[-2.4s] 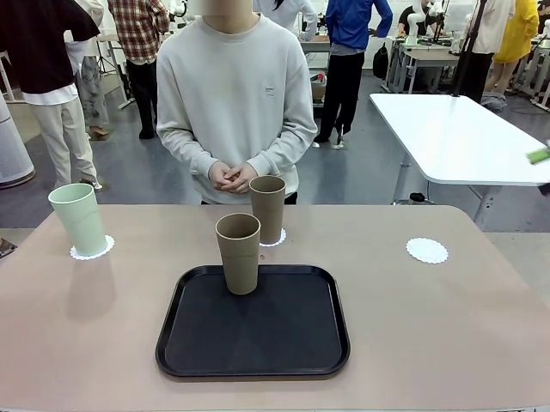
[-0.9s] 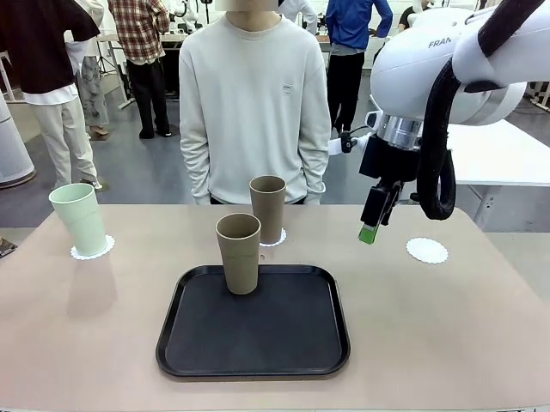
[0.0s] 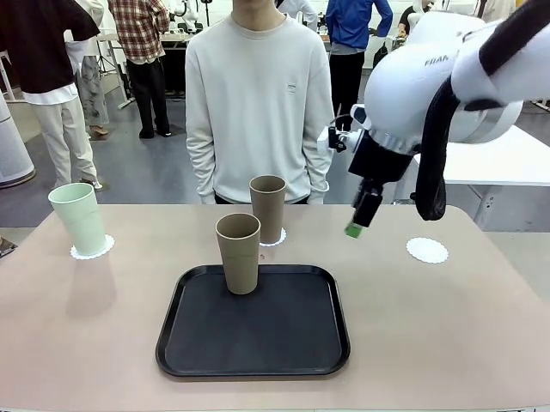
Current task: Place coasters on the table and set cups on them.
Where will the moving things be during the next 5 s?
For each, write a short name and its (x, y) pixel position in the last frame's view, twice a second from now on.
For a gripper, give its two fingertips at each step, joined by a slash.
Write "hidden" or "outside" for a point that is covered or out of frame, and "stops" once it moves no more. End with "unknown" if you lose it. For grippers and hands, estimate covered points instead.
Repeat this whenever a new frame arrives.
robot's right gripper: (358, 209)/(351, 234) (320, 188)/(313, 219) (325, 178)/(325, 208) (295, 210)/(298, 237) (293, 213)/(293, 237) (292, 213)/(293, 238) (275, 229)/(273, 253) (263, 236)/(261, 259) (254, 245)/(254, 268) (246, 246)/(248, 270) (236, 246)/(238, 269)

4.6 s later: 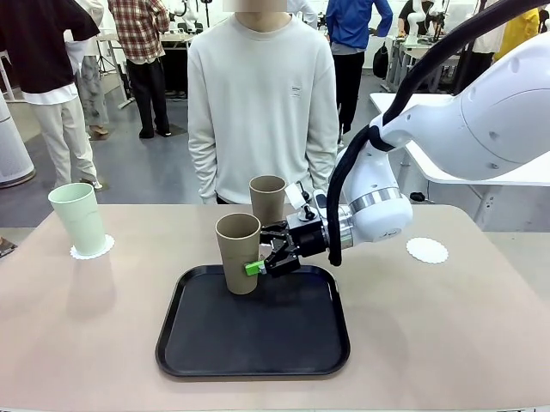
brown plastic cup: (239, 252) (239, 252) (263, 226) (288, 200) (325, 180) (413, 189) (459, 197) (478, 203) (459, 199) (443, 209) (443, 213)
robot's right gripper: (244, 245)/(246, 269) (232, 251)/(234, 266) (234, 245)/(237, 266) (268, 196)/(272, 217) (296, 178)/(299, 196) (384, 182)/(382, 199) (468, 198)/(463, 214) (470, 201)/(466, 216) (452, 198)/(449, 212) (438, 207)/(434, 222) (437, 210)/(434, 225)

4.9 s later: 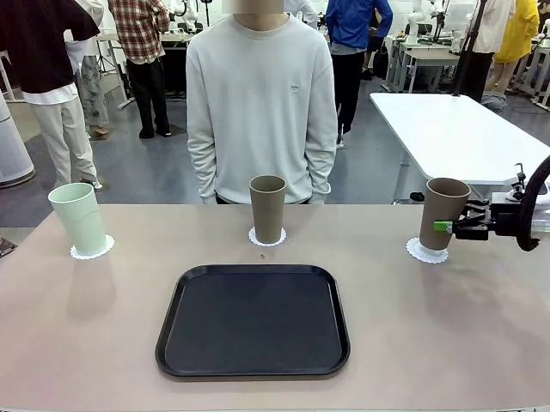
brown plastic cup: (443, 213) (439, 213) (441, 216) (440, 219) stops
robot's right gripper: (439, 210)/(434, 225) (433, 210)/(431, 225) (434, 215)/(432, 228) (434, 216)/(433, 230) (431, 219)/(430, 232) (433, 219)/(431, 235) (439, 227)/(436, 243) (451, 245)/(448, 258) (505, 218)/(499, 233) (532, 195)/(526, 211) (515, 200)/(498, 208)

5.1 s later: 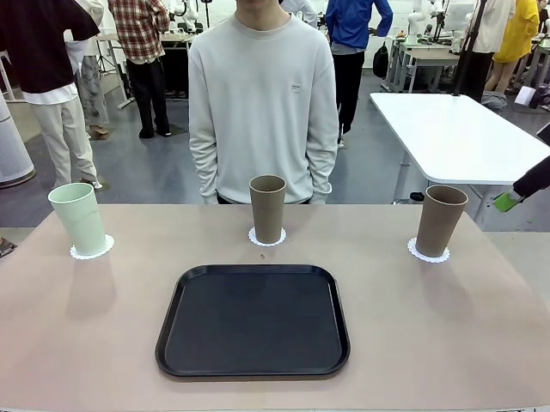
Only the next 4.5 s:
robot's right gripper: (514, 199)/(498, 207) (518, 189)/(503, 196) (516, 189)/(501, 196) (548, 222)/(532, 228) (538, 228)/(525, 226) outside outside outside outside outside

